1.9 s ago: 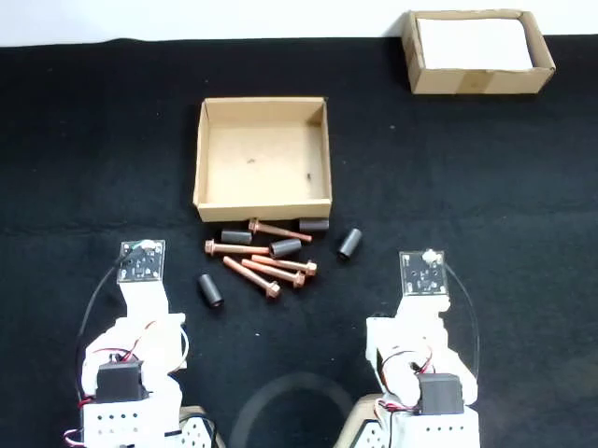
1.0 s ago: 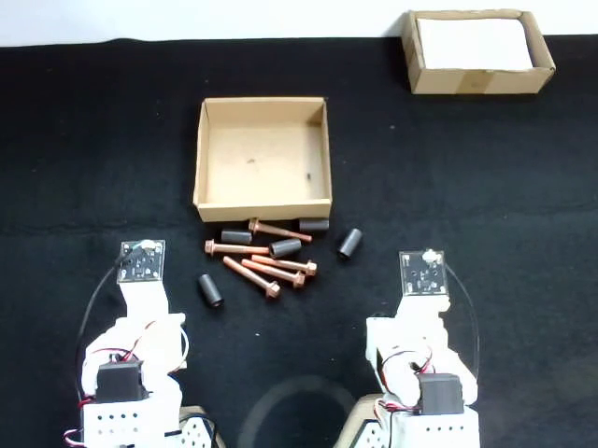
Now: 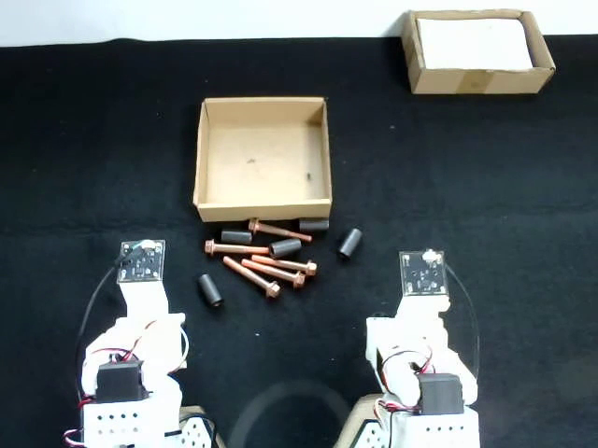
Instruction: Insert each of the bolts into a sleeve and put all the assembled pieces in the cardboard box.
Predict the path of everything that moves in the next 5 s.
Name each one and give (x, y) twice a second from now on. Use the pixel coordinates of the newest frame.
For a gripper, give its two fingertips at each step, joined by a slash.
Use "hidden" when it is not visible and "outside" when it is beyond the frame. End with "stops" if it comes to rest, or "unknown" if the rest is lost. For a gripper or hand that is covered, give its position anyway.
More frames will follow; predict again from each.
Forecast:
left gripper: (147, 308)/(159, 308) (141, 250)/(165, 249) (164, 227)/(212, 232) (171, 247)/(231, 251) (156, 287)/(221, 284) (146, 299)/(218, 288) (161, 319)/(223, 304) (172, 303)/(229, 286) (176, 304)/(230, 287) stops
right gripper: (383, 315)/(411, 315) (383, 315)/(411, 315) (383, 315)/(411, 315) (383, 315)/(411, 315) (379, 303)/(410, 305) (385, 292)/(419, 293) (372, 275)/(405, 267) (343, 257)/(376, 244) (339, 248)/(372, 243) (343, 247)/(369, 245) (347, 247)/(366, 248)

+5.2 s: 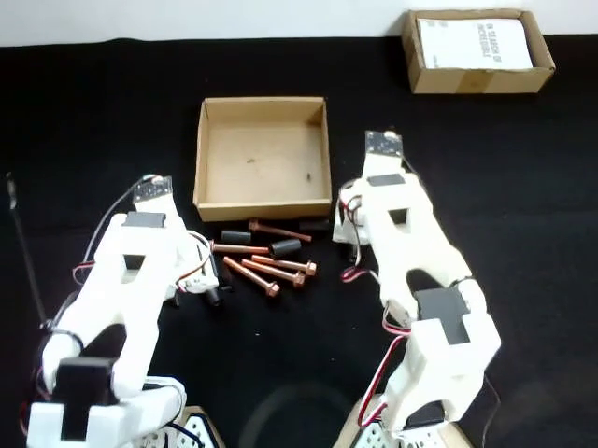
copper bolt: (252, 277) (252, 277) (252, 277) (252, 277) (252, 277) (252, 277) (250, 275) (254, 266) (265, 239) (271, 213) (276, 200)
black sleeve: (356, 248) (394, 222) (452, 259) hidden hidden hidden hidden hidden hidden (360, 262) (342, 244)
left gripper: (178, 305)/(231, 288) (202, 269)/(254, 286) (224, 273)/(216, 303) (238, 250)/(220, 287) (249, 253)/(232, 288) (258, 257)/(243, 287) (256, 266)/(248, 283) (263, 260)/(259, 273) (263, 227)/(275, 235) (264, 198)/(278, 205) (266, 187)/(280, 191)
right gripper: (349, 246)/(365, 249) (388, 217)/(406, 219) (447, 253)/(464, 259) (469, 271)/(487, 277) (472, 269)/(489, 275) (474, 267)/(491, 274) (472, 270)/(490, 276) (450, 263)/(468, 268) (413, 232)/(433, 233) (348, 258)/(372, 254) (329, 240)/(354, 235)

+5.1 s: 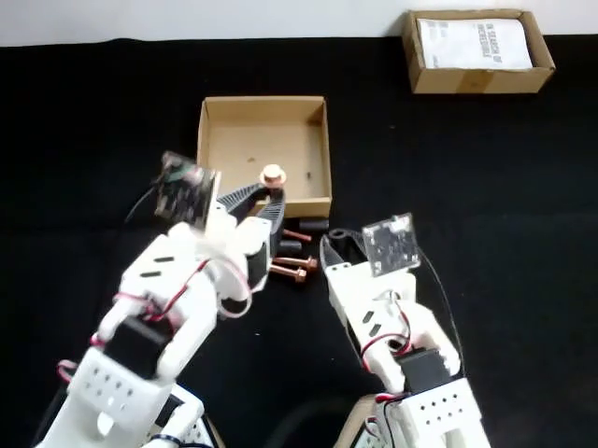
copper bolt: (277, 198) (296, 175) (323, 178) (338, 189) (334, 206) (326, 230) (326, 235) (335, 211) (307, 193) (282, 180) (279, 193)
black sleeve: (339, 242) (330, 228) hidden hidden hidden hidden (326, 232) (344, 214) hidden hidden hidden
left gripper: (266, 186)/(280, 189) (283, 163)/(299, 167) (315, 163)/(331, 169) (333, 172)/(349, 180) (329, 192)/(344, 199) (313, 217)/(340, 229) (265, 227)/(304, 246) (199, 230)/(209, 232) (150, 232)/(160, 234) (109, 235)/(118, 236) (112, 243)/(121, 244)
right gripper: (326, 237)/(351, 232) (317, 222)/(341, 216) (317, 221)/(342, 215) (318, 221)/(342, 216) (317, 222)/(341, 216) (312, 226)/(336, 220) (313, 226)/(337, 218) (323, 205)/(345, 198) (298, 194)/(311, 183) (276, 187)/(282, 172) (275, 202)/(285, 183)

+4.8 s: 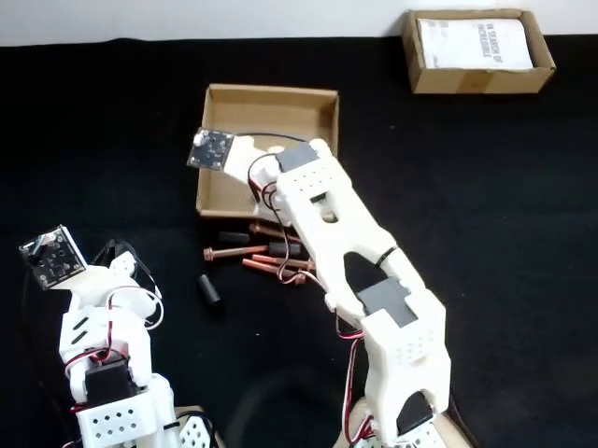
black sleeve: hidden (314, 229) hidden hidden hidden hidden hidden (342, 190) hidden hidden hidden
left gripper: (110, 241)/(120, 242) (114, 246)/(123, 248) (116, 249)/(125, 250) (116, 250)/(125, 250) (119, 252)/(128, 253) (132, 256)/(142, 257) (146, 261)/(155, 261) (169, 256)/(179, 256) (196, 261)/(208, 263) (213, 254)/(229, 253) (233, 240)/(259, 234)
right gripper: (275, 200)/(280, 184) (277, 205)/(293, 180) (286, 239)/(309, 216) (302, 240)/(320, 220) (307, 229)/(319, 214) (312, 211)/(326, 199) (318, 193)/(333, 183) (334, 196)/(351, 187) (353, 241)/(371, 234) (364, 261)/(382, 254) (365, 261)/(382, 255)

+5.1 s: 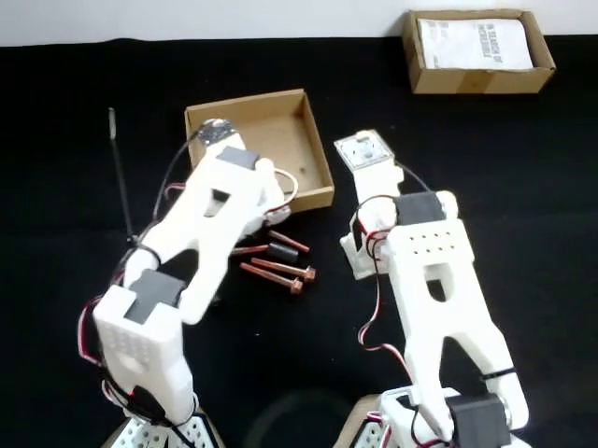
copper bolt: (278, 238) (278, 238) (278, 238) (278, 239) (277, 242) (291, 234) (302, 205) (304, 188) (307, 189) (335, 192) (336, 206)
copper bolt: (284, 268) (284, 268) (284, 268) (280, 274) (271, 290) (267, 297) stops
copper bolt: (273, 277) (273, 277) (273, 277) (268, 282) (258, 295) (253, 301) (253, 301) (253, 301) (253, 301) (253, 301) hidden
black sleeve: (282, 252) (282, 252) (282, 252) (278, 254) (266, 261) (262, 263) (262, 263) (262, 263) hidden hidden hidden
left gripper: (237, 237)/(266, 230) (248, 238)/(269, 230) (245, 242)/(267, 234) (248, 242)/(268, 235) (258, 237)/(274, 231) (279, 220)/(292, 216) (296, 184)/(310, 184) (298, 162)/(314, 165) (294, 168)/(312, 173) (323, 170)/(342, 177) (323, 187)/(343, 194)
right gripper: (364, 261)/(382, 255) (363, 259)/(380, 252) (363, 259)/(380, 252) (363, 259)/(381, 252) (364, 259)/(382, 253) (365, 259)/(383, 252) (356, 259)/(378, 254) (340, 259)/(365, 254) (330, 251)/(354, 245) stops

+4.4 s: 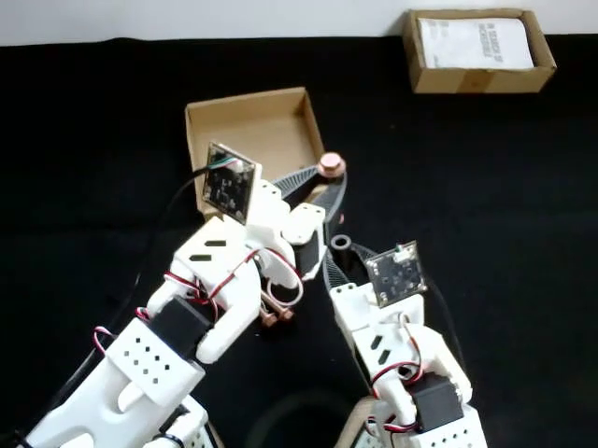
copper bolt: (335, 189) (336, 203) (337, 218) (338, 233) (358, 246) (360, 213) (339, 171) (310, 179) (291, 177) hidden (292, 185)
black sleeve: (343, 253) (343, 253) (342, 254) (342, 254) (358, 248) (360, 213) (350, 166) hidden hidden hidden (288, 185)
left gripper: (322, 167)/(342, 174) (323, 184)/(343, 191) (324, 200)/(343, 208) (324, 217)/(344, 225) (304, 236)/(335, 249) (241, 229)/(251, 232) (153, 218)/(163, 219) (123, 247)/(133, 247) (105, 265)/(115, 264) stops
right gripper: (329, 251)/(353, 245) (329, 250)/(352, 244) (328, 250)/(351, 243) (328, 249)/(350, 243) (343, 243)/(369, 238) (346, 209)/(372, 205) (326, 173)/(348, 164) (299, 184)/(310, 171) (281, 196)/(287, 169) (275, 168)/(293, 146) (257, 157)/(285, 145)

